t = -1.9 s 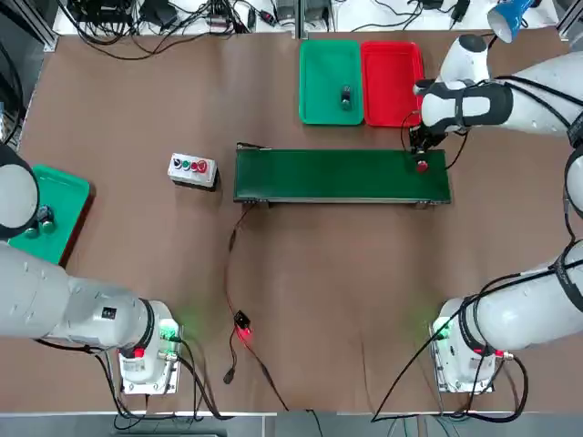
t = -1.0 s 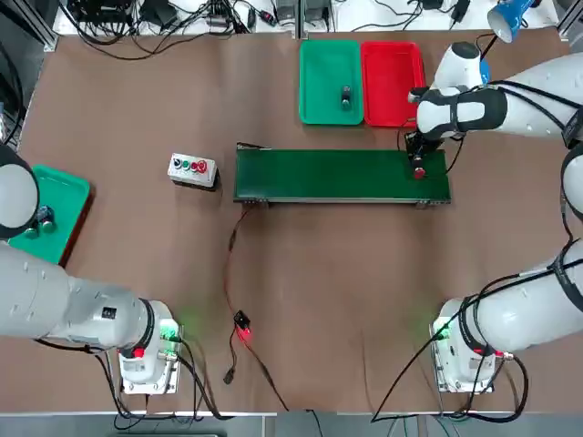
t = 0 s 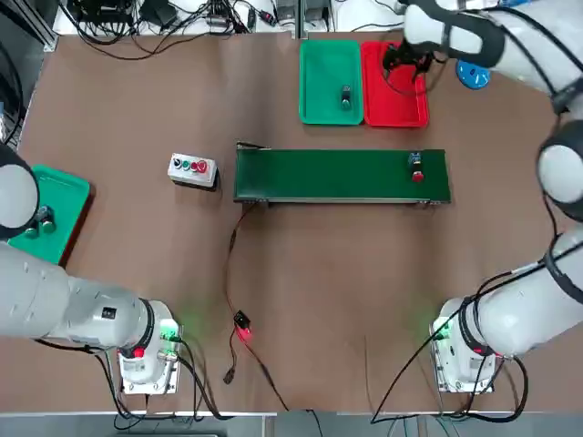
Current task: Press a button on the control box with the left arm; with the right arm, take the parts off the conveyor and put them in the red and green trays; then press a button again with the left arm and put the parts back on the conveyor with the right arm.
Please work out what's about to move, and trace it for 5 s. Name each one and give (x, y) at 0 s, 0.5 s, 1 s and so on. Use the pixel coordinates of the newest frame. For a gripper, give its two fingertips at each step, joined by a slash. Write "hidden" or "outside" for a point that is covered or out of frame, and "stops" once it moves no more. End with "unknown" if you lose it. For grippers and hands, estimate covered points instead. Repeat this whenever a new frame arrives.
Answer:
right gripper: (388, 72)/(417, 76) (361, 68)/(384, 71) (348, 72)/(369, 74) (343, 82)/(363, 83) (340, 92)/(359, 93) (339, 93)/(357, 94) (338, 94)/(356, 95) (338, 94)/(355, 95) stops

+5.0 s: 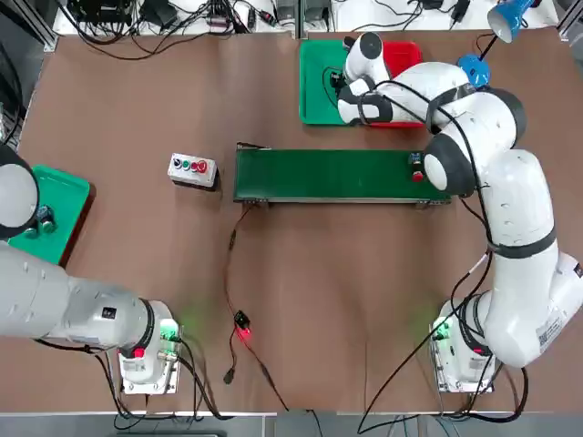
green push-button part: hidden hidden (345, 83) (331, 96) (318, 126) (309, 145) (305, 158) (303, 166) stops
right gripper: (341, 94)/(352, 95) (340, 93)/(351, 94) (339, 80)/(351, 81) (325, 93)/(337, 94) (311, 122)/(323, 123) (303, 141)/(314, 142) (299, 154)/(311, 154) (296, 158)/(310, 159) (297, 139)/(317, 141) (324, 73)/(347, 75) (376, 23)/(402, 26)

